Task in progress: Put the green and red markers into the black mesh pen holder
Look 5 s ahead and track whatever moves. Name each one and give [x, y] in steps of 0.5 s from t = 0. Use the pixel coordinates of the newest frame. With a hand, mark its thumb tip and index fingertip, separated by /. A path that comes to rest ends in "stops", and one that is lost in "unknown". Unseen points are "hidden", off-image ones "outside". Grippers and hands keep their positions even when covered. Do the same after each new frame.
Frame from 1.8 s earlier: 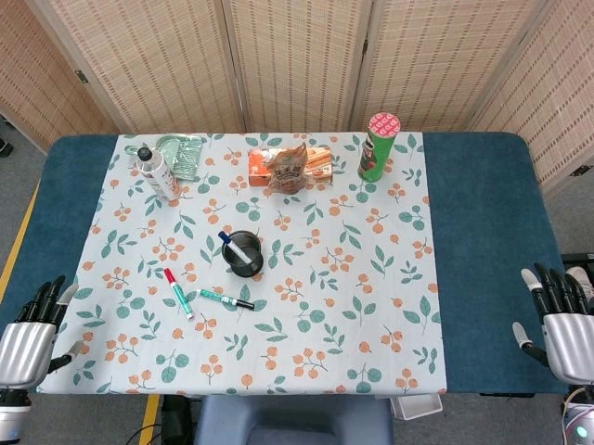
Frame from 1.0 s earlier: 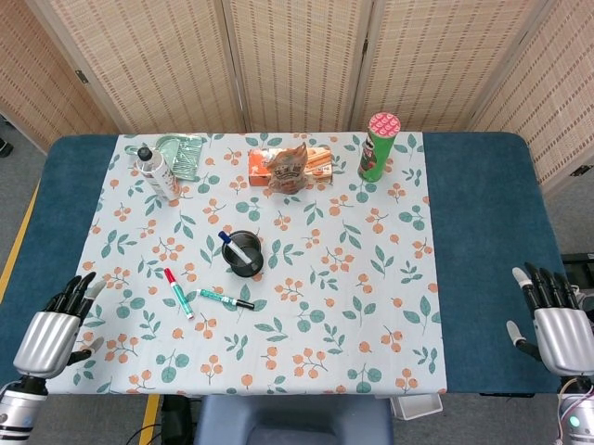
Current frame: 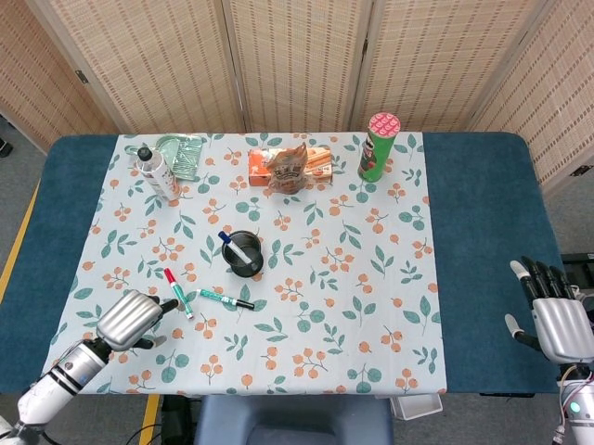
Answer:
green marker with black cap: [226, 299] [226, 299] [226, 299] [226, 299] [227, 302] [226, 303] [226, 283] [247, 249] [264, 233] [261, 237] [260, 241]
left robot hand: [165, 338]/[184, 300] [202, 321]/[221, 290] [215, 317]/[232, 286] [221, 310]/[234, 286] [224, 309]/[237, 292] [224, 310]/[236, 292] [228, 289]/[229, 275] [252, 256]/[249, 242] [273, 237]/[268, 224] [270, 239]/[265, 225] [265, 245]/[266, 220]
right robot hand: [508, 316]/[512, 262] [509, 314]/[514, 261] [511, 311]/[517, 258] [514, 312]/[520, 259] [516, 313]/[523, 259] [514, 313]/[521, 259] [511, 313]/[517, 260] [514, 313]/[519, 260] [517, 316]/[523, 261] stops

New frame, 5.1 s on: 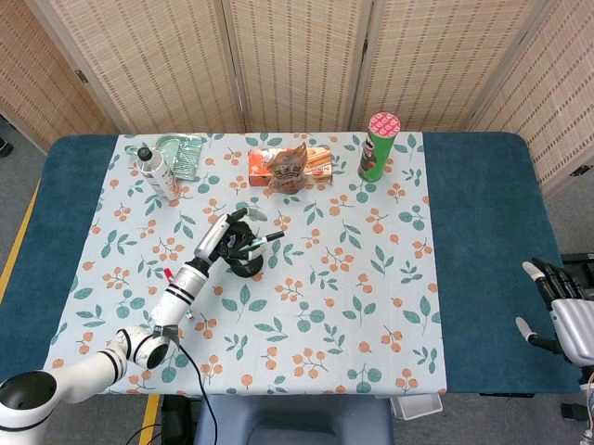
left robot hand: [265, 247]/[266, 219] [219, 251]/[217, 210] [145, 264]/[136, 228] [138, 290]/[135, 261] [169, 320]/[183, 289] [179, 320]/[201, 294] [178, 313]/[197, 297] [181, 313]/[201, 300] [183, 313]/[202, 302] [183, 315]/[200, 303] [185, 317]/[200, 306]
right robot hand: [518, 319]/[524, 264] [511, 321]/[514, 266] [502, 320]/[503, 266] [500, 319]/[500, 265] [498, 319]/[497, 266] [494, 320]/[492, 267] stops

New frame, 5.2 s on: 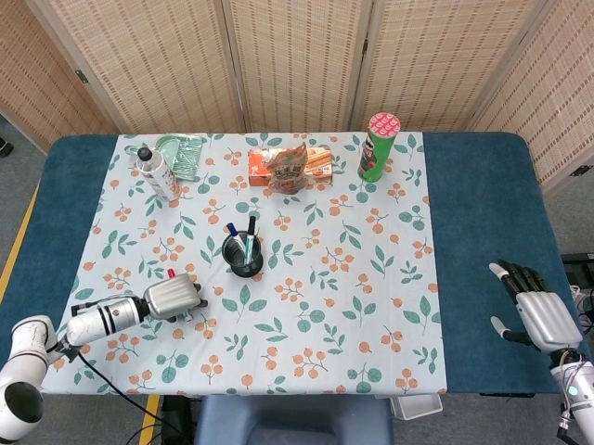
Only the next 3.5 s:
green marker with red cap: [180, 295] [184, 291] [193, 260] [211, 215] [250, 241] [250, 235] [251, 244] [251, 244]
white marker with blue cap: [238, 241] [238, 241] [238, 241] [238, 241] [238, 241] [238, 241] [235, 248] [233, 252]
left robot hand: [186, 318]/[200, 308] [186, 309]/[195, 298] [196, 262]/[193, 247] [223, 211]/[212, 196] [262, 238]/[253, 223] [264, 231]/[256, 218] [265, 245]/[265, 207] [201, 259]/[203, 199]
right robot hand: [493, 318]/[491, 265] [490, 319]/[488, 266] [491, 320]/[488, 266] [493, 319]/[491, 265] [495, 324]/[493, 270] [501, 325]/[499, 270] [502, 324]/[502, 269] [507, 323]/[509, 267]

